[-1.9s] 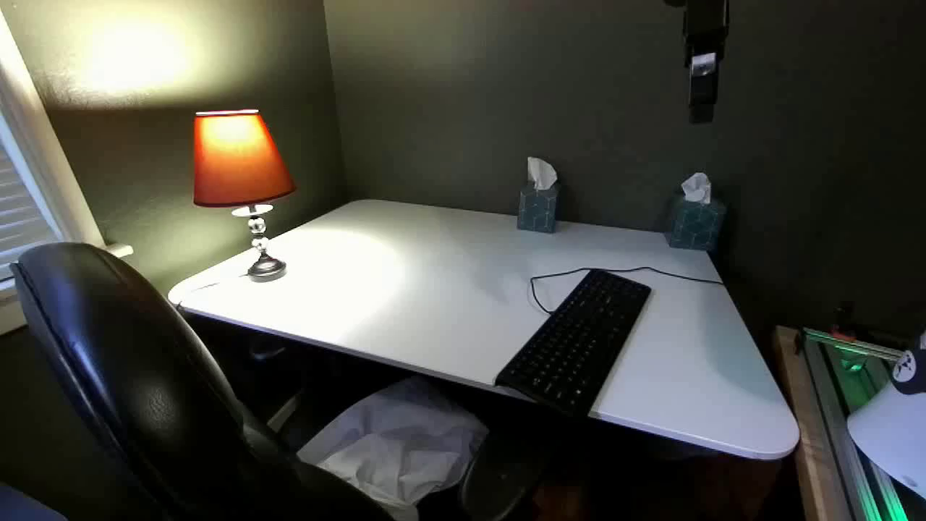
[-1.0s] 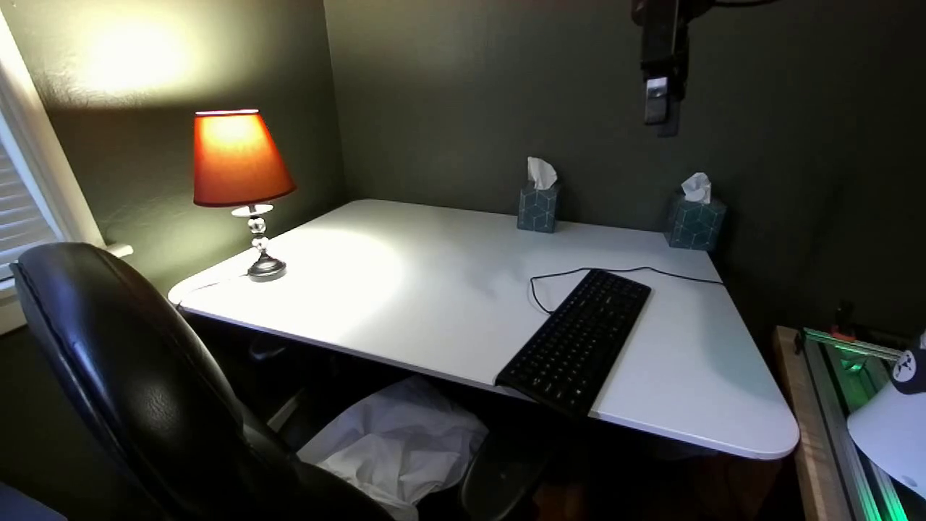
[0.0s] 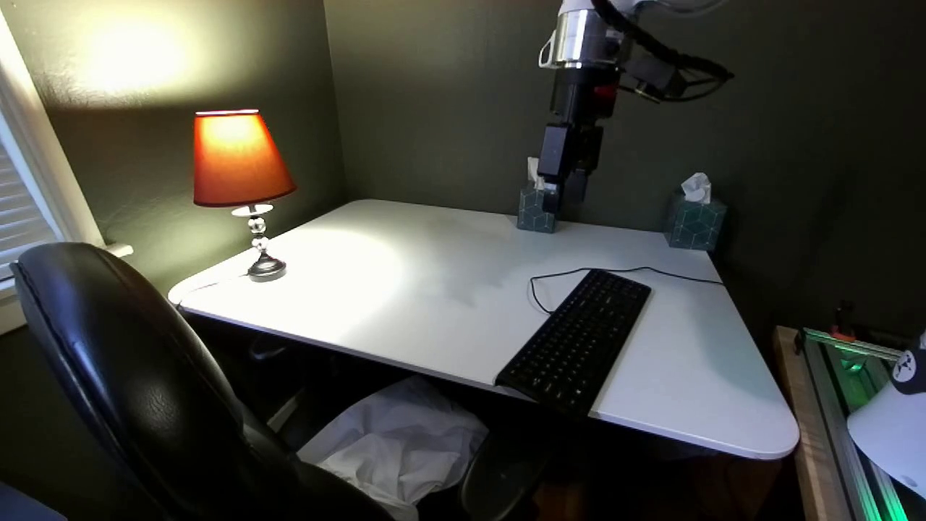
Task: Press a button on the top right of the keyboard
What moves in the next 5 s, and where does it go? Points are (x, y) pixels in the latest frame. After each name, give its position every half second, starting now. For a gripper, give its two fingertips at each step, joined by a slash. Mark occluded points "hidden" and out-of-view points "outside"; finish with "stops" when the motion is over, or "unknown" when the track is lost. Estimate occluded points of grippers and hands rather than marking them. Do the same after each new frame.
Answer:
gripper: (574, 201)/(552, 212) (573, 235)/(551, 250) (570, 257)/(547, 275) (569, 260)/(547, 277) (564, 280)/(551, 291) (554, 294)/(554, 294) (553, 297)/(553, 297) (551, 300)/(551, 300) (552, 307)/(552, 308) (549, 315)/(549, 315) (550, 323)/(549, 323)

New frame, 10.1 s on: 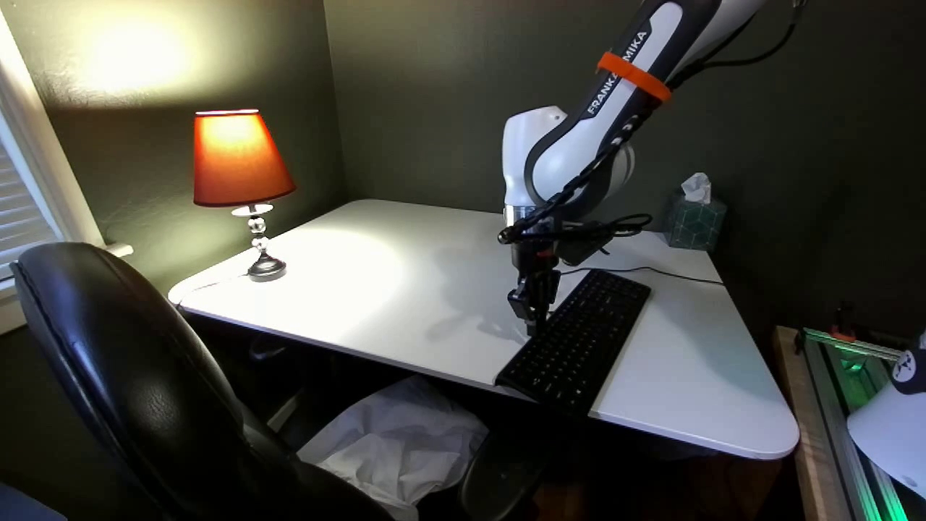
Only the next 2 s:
gripper: (539, 330)/(534, 335) (548, 316)/(529, 333) (553, 301)/(530, 322) (556, 289)/(531, 308) (561, 273)/(536, 290)

